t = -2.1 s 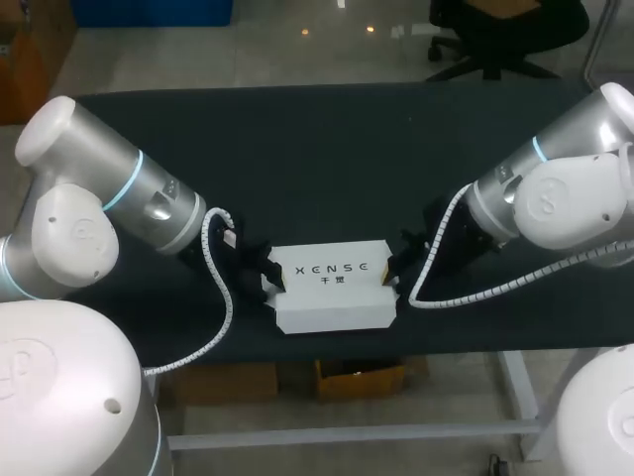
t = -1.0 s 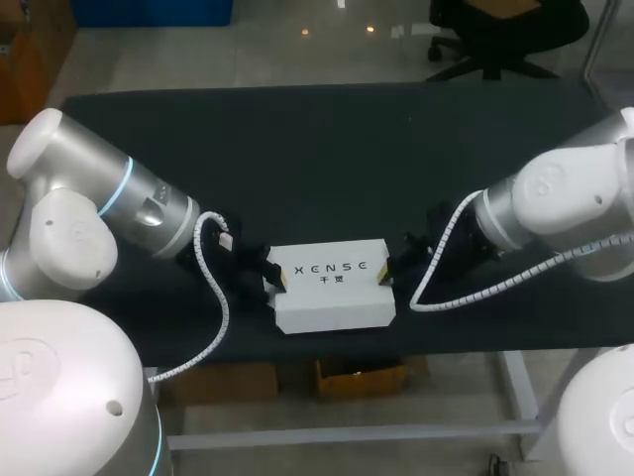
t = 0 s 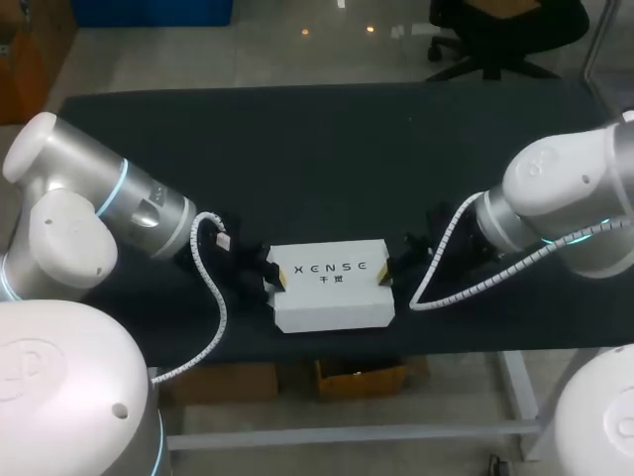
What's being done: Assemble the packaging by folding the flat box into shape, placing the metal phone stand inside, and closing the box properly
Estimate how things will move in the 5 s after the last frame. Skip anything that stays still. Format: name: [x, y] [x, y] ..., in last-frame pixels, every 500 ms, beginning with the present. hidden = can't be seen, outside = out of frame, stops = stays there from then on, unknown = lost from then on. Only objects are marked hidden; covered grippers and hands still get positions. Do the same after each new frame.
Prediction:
robot's left gripper: [270, 287] [270, 285] [270, 285] [270, 287] [273, 285] [273, 284] [274, 279] [275, 274] [275, 273] [277, 271] [277, 263]
robot's right gripper: [394, 284] [393, 284] [391, 283] [393, 284] [391, 285] [391, 281] [391, 279] [392, 275] [391, 267] stops

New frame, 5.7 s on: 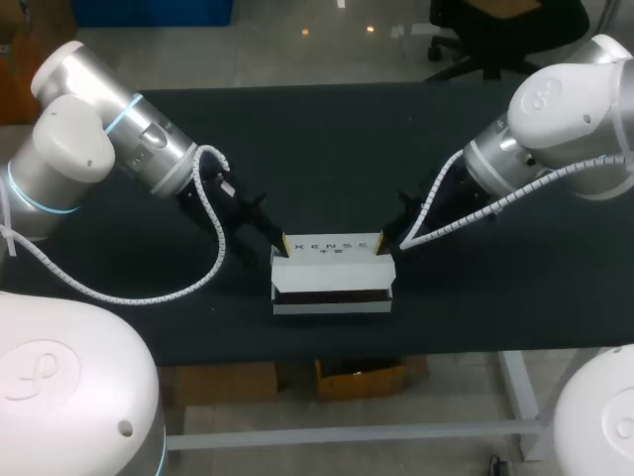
robot's left gripper: [275, 256] [276, 254] [276, 252] [276, 250] [276, 248] [275, 247] [275, 246] [275, 241] [276, 238] [282, 236] [282, 237]
robot's right gripper: [392, 256] [392, 250] [392, 246] [392, 244] [392, 243] [391, 241] [391, 240] [390, 237] [386, 233] stops

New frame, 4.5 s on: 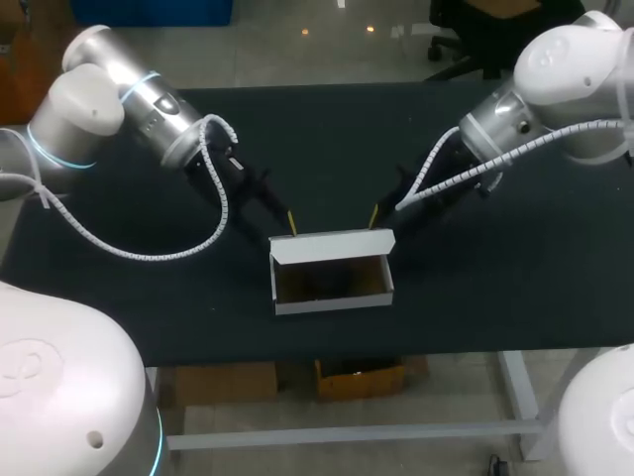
robot's left gripper: [282, 236] [282, 237] [281, 239] [281, 243] [280, 246] [279, 248] [275, 245] [264, 232] [264, 206] [283, 199] [295, 214]
robot's right gripper: [385, 232] [384, 230] [384, 233] [386, 240] [387, 244] [388, 246] stops

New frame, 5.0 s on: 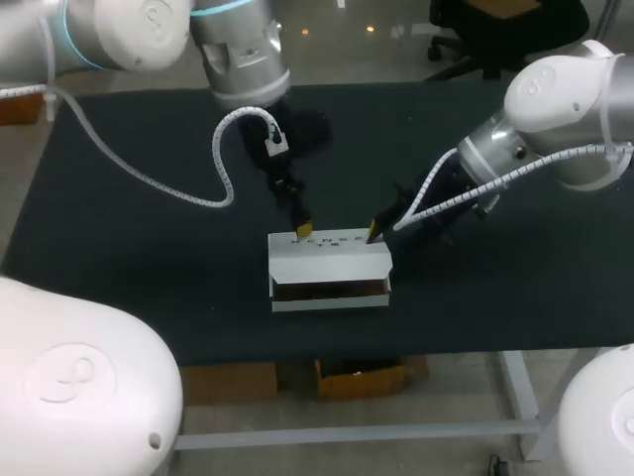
robot's left gripper: [295, 214] [300, 226] [299, 225] [300, 233] [297, 245] [302, 252] stops

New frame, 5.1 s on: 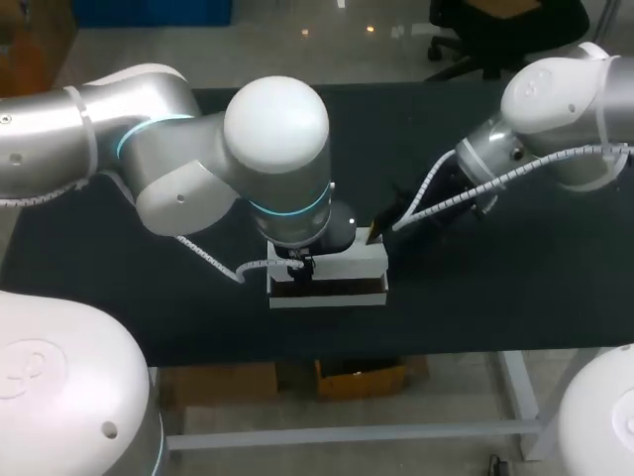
robot's left gripper: [303, 255] [303, 255] [305, 257] [307, 261] [307, 265] [308, 270] [309, 273] [310, 277] stops

